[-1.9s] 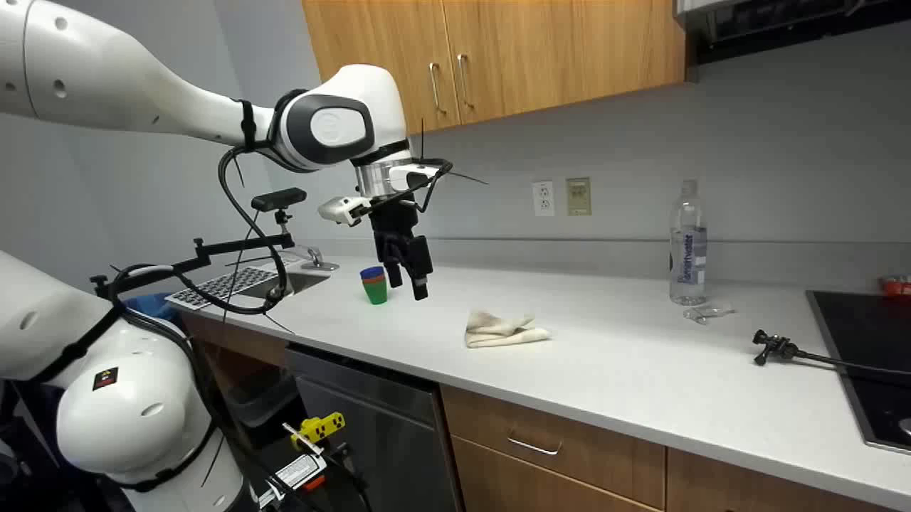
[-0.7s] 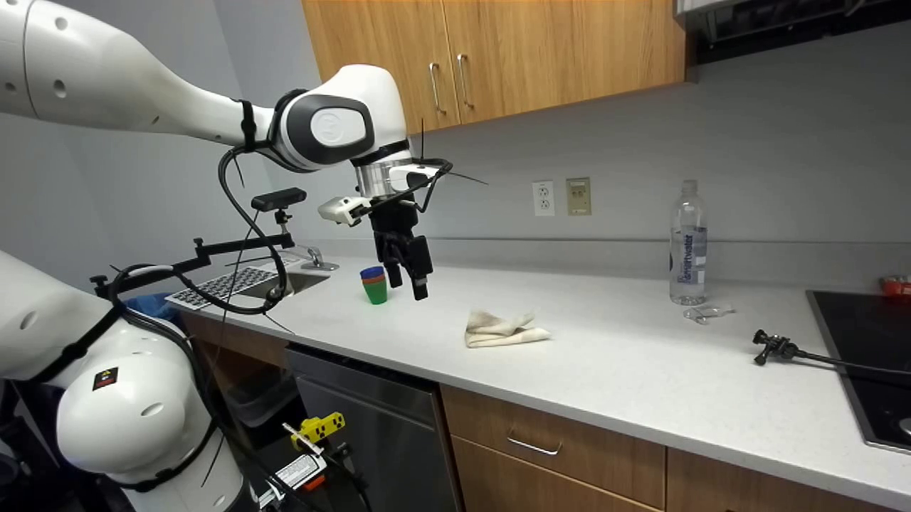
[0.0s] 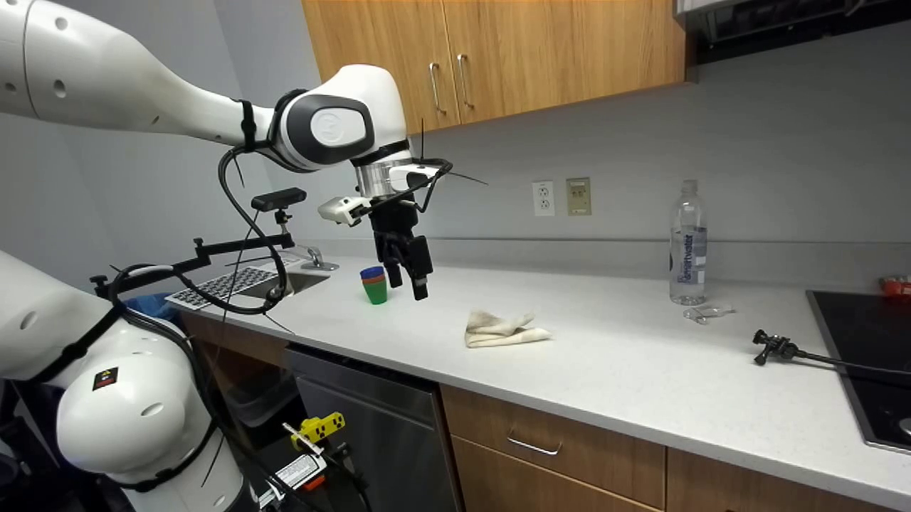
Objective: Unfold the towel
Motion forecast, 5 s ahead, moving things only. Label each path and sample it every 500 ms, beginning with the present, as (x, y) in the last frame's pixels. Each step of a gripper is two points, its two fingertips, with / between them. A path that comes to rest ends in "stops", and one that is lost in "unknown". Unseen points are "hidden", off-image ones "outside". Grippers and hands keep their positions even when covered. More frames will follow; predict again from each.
gripper: (422, 297)/(399, 287) (422, 297)/(399, 287) (422, 297)/(399, 287) (423, 298)/(400, 288) (425, 300)/(401, 289) (443, 286)/(417, 278) (448, 271)/(420, 265) (457, 278)/(430, 271) (495, 287)/(467, 278) (504, 287)/(476, 279) (514, 294)/(486, 285)

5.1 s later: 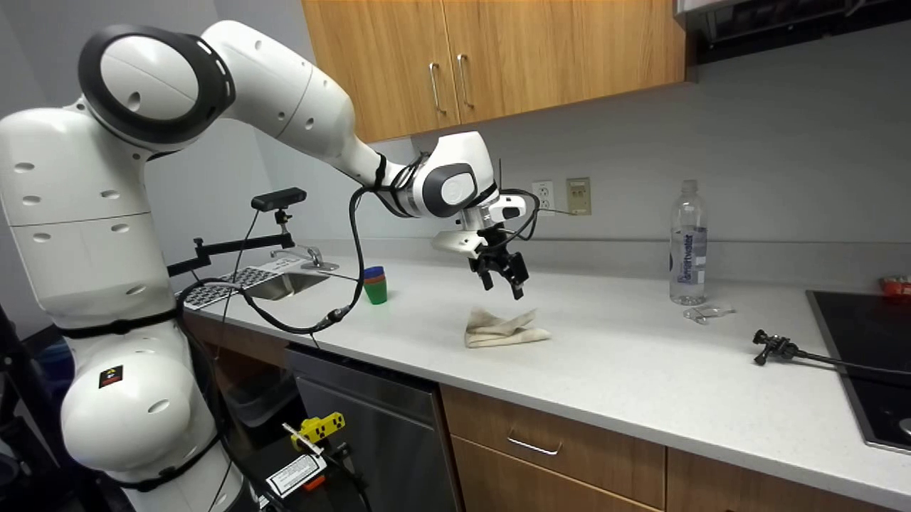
stained beige towel: (501, 330) (501, 330) (501, 330) (501, 330) (501, 330) (501, 330) (501, 325) (491, 323) (483, 325) (477, 329) (471, 332)
gripper: (519, 297)/(491, 289) (531, 313)/(503, 303) (538, 309)/(509, 298) (536, 320)/(507, 308) (535, 322)/(511, 312) (532, 317)/(524, 313) (534, 300)/(533, 300) (482, 279)/(481, 279) (432, 288)/(431, 288) (415, 299)/(413, 299) (421, 298)/(400, 298)

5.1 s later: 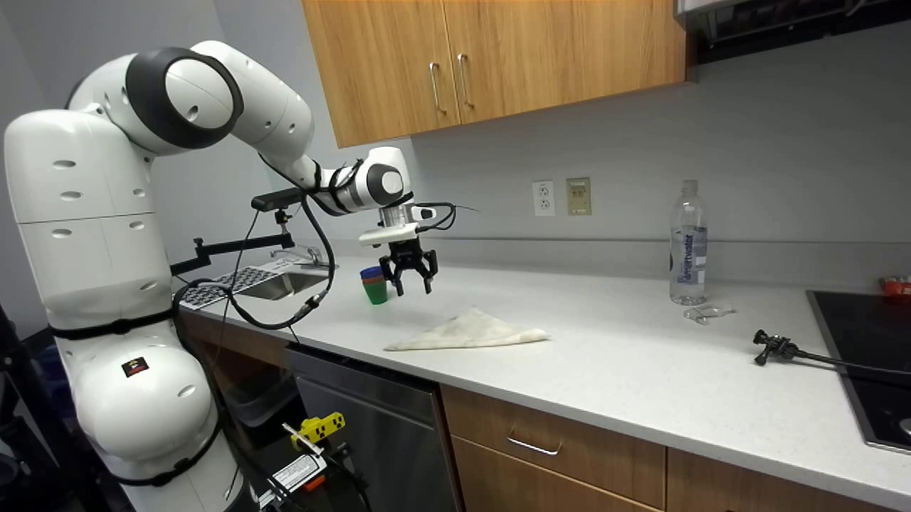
gripper: (428, 292)/(403, 295) (451, 284)/(421, 289) (468, 299)/(438, 301) (471, 313)/(442, 314) (472, 320)/(454, 320) (467, 322)/(466, 322) (474, 319)/(464, 319) (472, 319)/(471, 319) (476, 315)/(475, 315) (482, 302)/(480, 302) (488, 304)/(477, 304)

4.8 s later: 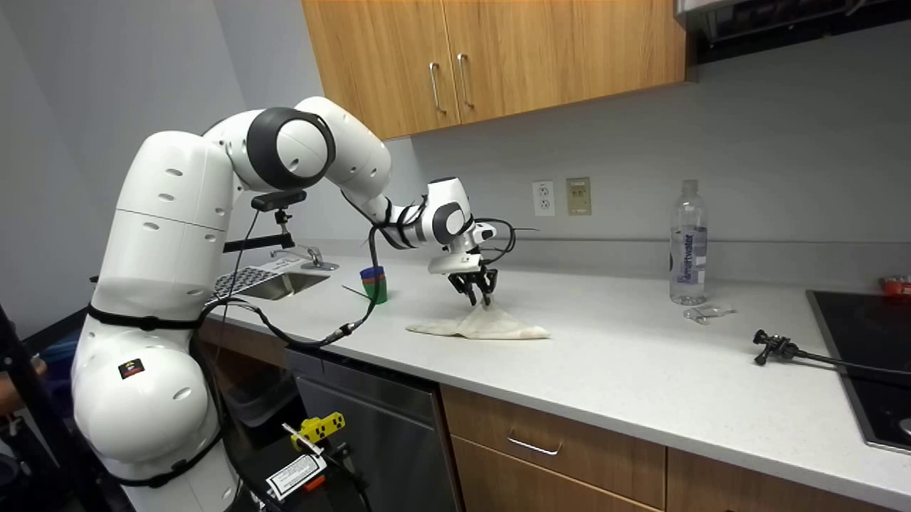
stained beige towel: (481, 324) (481, 324) (481, 324) (481, 323) (481, 323) (477, 323) (481, 329) (476, 339) (468, 346) stops
gripper: (488, 303)/(476, 303) (484, 305)/(483, 305) (483, 305)/(483, 305) (481, 301)/(481, 301) (473, 307)/(473, 307) (463, 318)/(462, 318) (449, 325)/(449, 325) (441, 335)/(437, 335) (445, 337)/(424, 335) (488, 306)/(457, 305) (506, 316)/(489, 313)

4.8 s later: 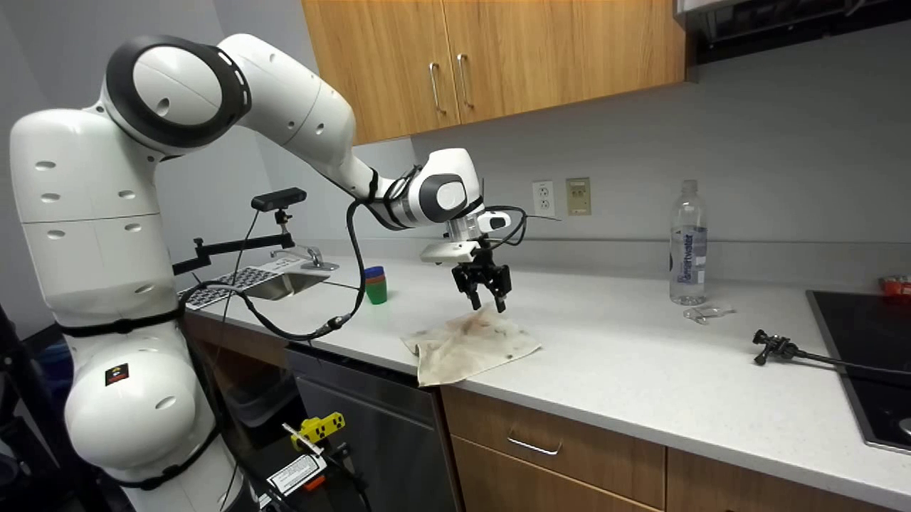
stained beige towel: (468, 346) (468, 346) (468, 346) (468, 346) (471, 346) (480, 346) (496, 344) (503, 343) stops
gripper: (502, 310)/(478, 308) (509, 323)/(503, 322) (515, 334)/(515, 334) (520, 341)/(520, 341) (525, 344)/(525, 344) (543, 340)/(542, 340) (562, 331)/(562, 331) (575, 324)/(575, 324) (576, 320)/(576, 320) (553, 295)/(553, 295) (508, 280)/(507, 280)

